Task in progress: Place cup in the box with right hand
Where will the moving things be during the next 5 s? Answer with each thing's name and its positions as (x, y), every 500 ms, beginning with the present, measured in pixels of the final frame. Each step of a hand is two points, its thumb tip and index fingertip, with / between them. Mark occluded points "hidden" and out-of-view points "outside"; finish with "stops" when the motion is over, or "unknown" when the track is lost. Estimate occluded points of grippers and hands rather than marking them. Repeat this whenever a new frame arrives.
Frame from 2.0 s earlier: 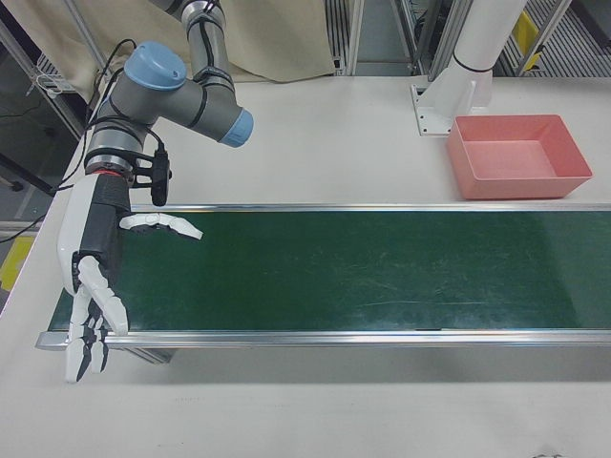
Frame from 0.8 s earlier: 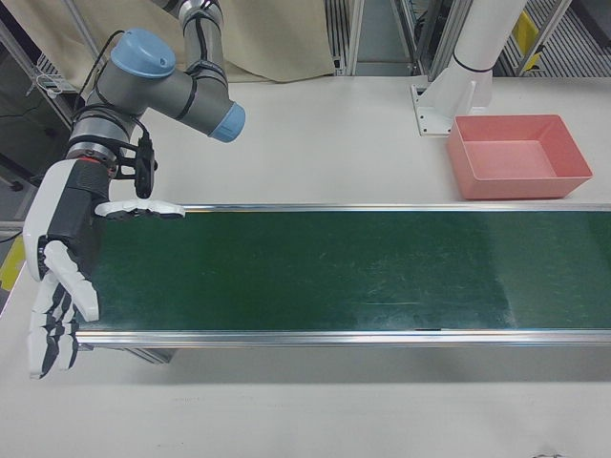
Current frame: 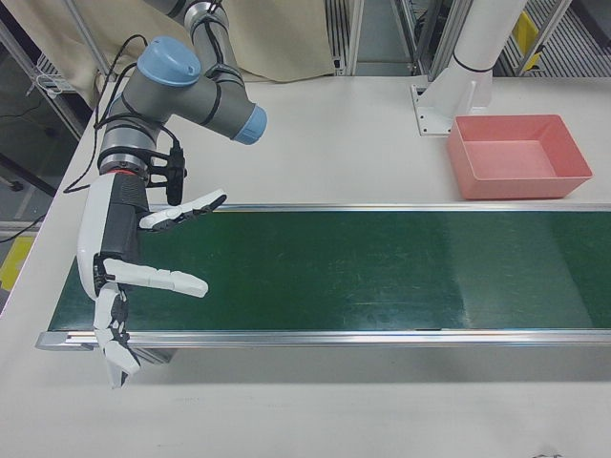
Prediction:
five-fingered robot hand: (225, 195)/(206, 290) (224, 202)/(191, 306) (256, 206)/(226, 306) (282, 207)/(257, 306) (279, 197)/(261, 307) (276, 186)/(266, 309) (279, 181)/(268, 316) (294, 185)/(263, 335) (301, 186)/(265, 340) (310, 188)/(280, 338) (325, 192)/(304, 335)

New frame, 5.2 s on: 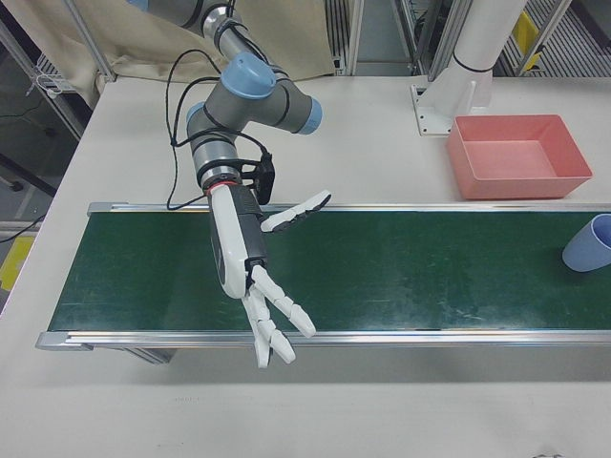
blue plastic cup: (600, 242) (573, 242) (546, 242) (518, 242) (490, 242) (462, 242) (434, 242) (408, 239) (389, 235) (385, 232) (410, 200)
five-fingered robot hand: (330, 194)/(313, 334) (378, 177)/(372, 302) (400, 173)/(399, 285) (405, 179)/(405, 279) (408, 182)/(407, 279) (410, 185)/(407, 282) (412, 188)/(407, 285) (413, 191)/(411, 279) (413, 196)/(415, 268) (414, 204)/(412, 261) (438, 172)/(442, 229)

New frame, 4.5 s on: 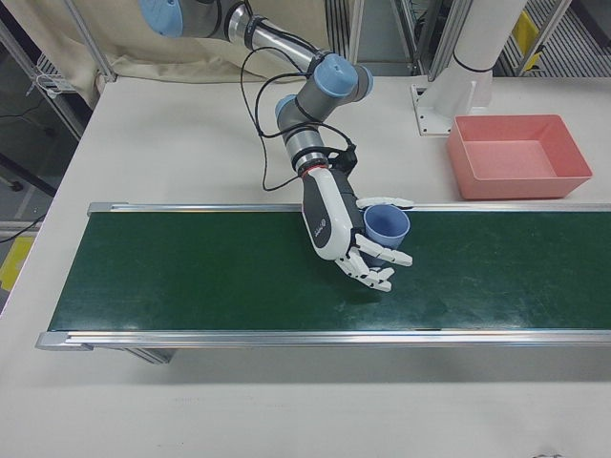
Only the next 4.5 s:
blue plastic cup: (385, 233) (410, 200) (435, 169) (465, 144) (496, 118) (514, 106) (500, 128) (486, 150) (481, 157) (481, 157)
five-fingered robot hand: (413, 205)/(411, 261) (438, 172)/(442, 230) (462, 141)/(472, 199) (488, 117)/(501, 166) (514, 93)/(529, 134) (532, 78)/(551, 110) (531, 83)/(556, 109) (530, 88)/(562, 108) (508, 108)/(533, 128) (492, 121)/(510, 142)

